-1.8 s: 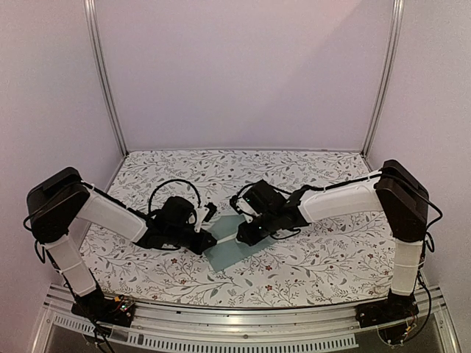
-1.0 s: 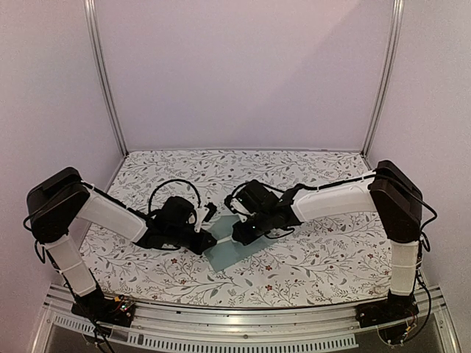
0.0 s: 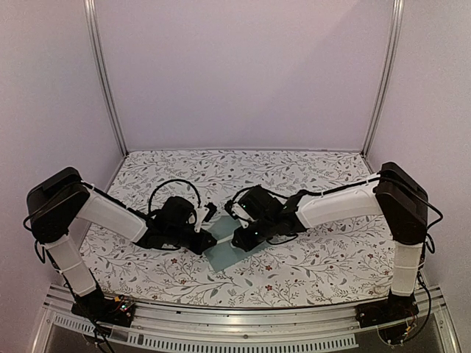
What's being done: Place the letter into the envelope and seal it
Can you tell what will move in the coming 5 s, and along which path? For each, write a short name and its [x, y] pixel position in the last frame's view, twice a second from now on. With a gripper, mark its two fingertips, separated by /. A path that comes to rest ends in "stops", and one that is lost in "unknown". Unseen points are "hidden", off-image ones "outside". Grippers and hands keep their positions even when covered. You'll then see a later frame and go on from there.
green and white glue stick: [237, 242] [244, 236] [239, 234] [231, 239] [234, 238] [236, 237] [238, 236] [233, 238] [229, 239] [219, 233] [209, 227]
robot's left gripper: [215, 242]/[215, 242] [215, 242]/[215, 242] [215, 242]/[215, 242] [215, 242]/[215, 242] [215, 242]/[215, 242] [215, 242]/[215, 242] [215, 242]/[215, 242] [213, 242]/[213, 242] [208, 228]/[209, 228] [184, 216]/[198, 221] [166, 218]/[180, 221]
robot's right gripper: [236, 243]/[241, 240] [245, 236]/[249, 234] [237, 237]/[242, 235] [227, 243]/[231, 240] [234, 245]/[238, 242] [241, 237]/[246, 234] [234, 239]/[238, 237] [228, 242]/[232, 240] [227, 240]/[231, 238] [223, 220]/[227, 218] [211, 223]/[215, 221]

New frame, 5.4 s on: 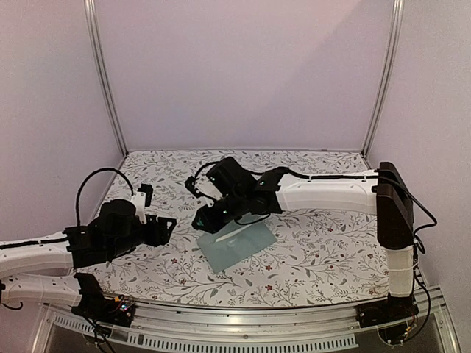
green and white glue stick: [200, 222] [221, 230] [241, 237] [256, 236] [268, 232] [275, 229] [278, 230] [280, 230] [280, 230] [279, 232] [279, 234]
robot's left gripper: [156, 219]/[176, 222] [157, 230]/[174, 235] [164, 246]/[182, 251] [167, 253]/[186, 259] [173, 255]/[190, 263] [179, 252]/[192, 258] [180, 247]/[192, 251] [184, 245]/[191, 247] [188, 243]/[188, 243] [191, 257]/[191, 257] [172, 246]/[189, 251]
robot's right gripper: [194, 226]/[198, 224] [217, 244]/[221, 240] [235, 238]/[239, 235] [252, 237]/[256, 234] [262, 230]/[267, 227] [269, 229]/[273, 226] [271, 230]/[276, 227] [273, 227]/[278, 225] [273, 228]/[277, 225] [272, 231]/[276, 228] [271, 234]/[275, 231]

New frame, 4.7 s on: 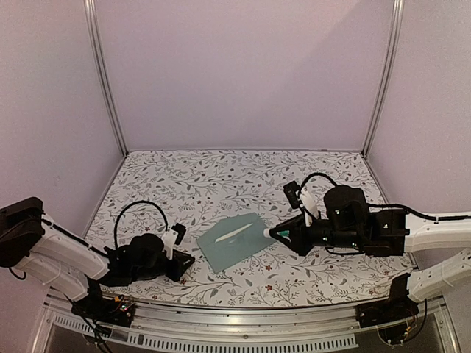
green and white glue stick: [278, 233] [280, 235] [283, 235] [285, 234] [293, 229] [312, 223] [307, 229] [287, 243] [268, 257] [266, 264] [266, 262]
robot's left gripper: [189, 257]/[194, 260] [172, 239]/[189, 243] [186, 232]/[193, 235] [186, 242]/[192, 244] [220, 253]/[224, 257] [262, 264]/[265, 268] [261, 263]/[269, 275] [241, 241]/[259, 268] [176, 213]/[201, 225] [171, 215]/[195, 224] [171, 215]/[195, 224]
robot's right gripper: [271, 232]/[275, 229] [272, 234]/[276, 231] [275, 234]/[279, 231] [277, 235]/[281, 232] [286, 225]/[290, 222] [304, 220]/[309, 218] [300, 228]/[304, 226] [282, 241]/[286, 238] [260, 261]/[264, 257] [262, 269]/[266, 265] [262, 266]/[266, 263]

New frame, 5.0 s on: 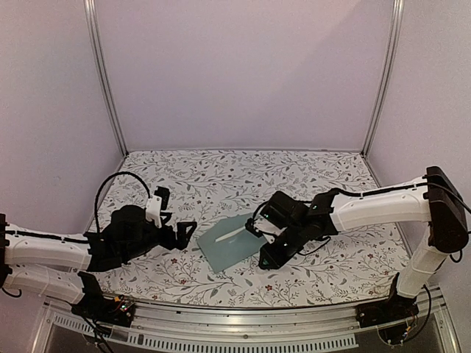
green and white glue stick: [266, 262] [265, 261] [266, 262] [267, 262] [267, 261] [265, 260] [265, 260] [263, 259] [261, 259] [256, 257] [251, 255]
robot's right gripper: [261, 265]/[265, 262] [260, 263]/[264, 260] [262, 265]/[266, 262] [263, 265]/[267, 262] [265, 265]/[269, 262] [263, 263]/[267, 260] [265, 264]/[269, 260] [263, 263]/[267, 259] [262, 265]/[266, 261] [256, 263]/[260, 260] [248, 258]/[252, 255]

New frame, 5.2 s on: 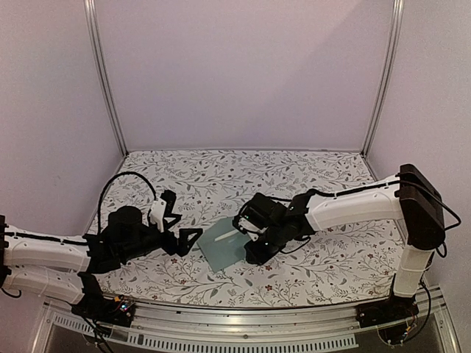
green and white glue stick: [252, 257] [246, 254] [236, 244] [223, 248] [223, 243] [222, 238] [191, 220] [184, 219] [184, 223] [183, 225] hidden
robot's left gripper: [181, 217]/[202, 231] [199, 225]/[214, 249] [213, 241]/[223, 269] [225, 245]/[233, 263] [226, 249]/[230, 257] [223, 243]/[227, 249] [191, 220]/[196, 223] [180, 232]/[186, 233] [179, 230]/[189, 233] [175, 225]/[187, 228] [179, 216]/[197, 220]
robot's right gripper: [249, 261]/[253, 258] [244, 262]/[248, 260] [228, 246]/[232, 244] [216, 252]/[219, 249] [216, 253]/[219, 251] [209, 245]/[225, 236] [232, 207]/[258, 197] [237, 218]/[264, 208] [239, 220]/[266, 210] [241, 224]/[267, 213] [243, 240]/[253, 235]

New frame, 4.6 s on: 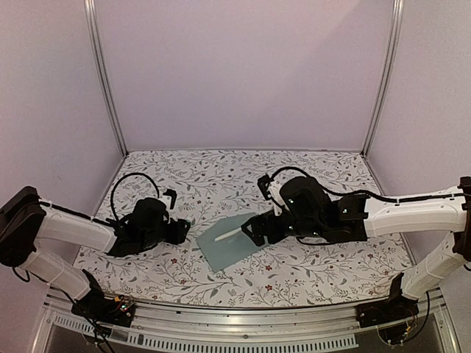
robot's left gripper: [174, 222]/[189, 225] [187, 218]/[201, 221] [199, 219]/[210, 220] [201, 226]/[213, 226] [205, 231]/[216, 231] [216, 229]/[224, 232] [226, 235]/[228, 236] [229, 233]/[229, 233] [231, 237]/[232, 237] [230, 236]/[231, 236] [226, 239]/[226, 239]
robot's right gripper: [243, 228]/[267, 218] [242, 240]/[246, 239] [234, 244]/[234, 244] [236, 249]/[236, 249] [237, 250]/[237, 250] [237, 251]/[237, 251] [236, 251]/[236, 251] [236, 251]/[236, 251] [236, 252]/[236, 252] [232, 244]/[232, 244] [229, 232]/[229, 232]

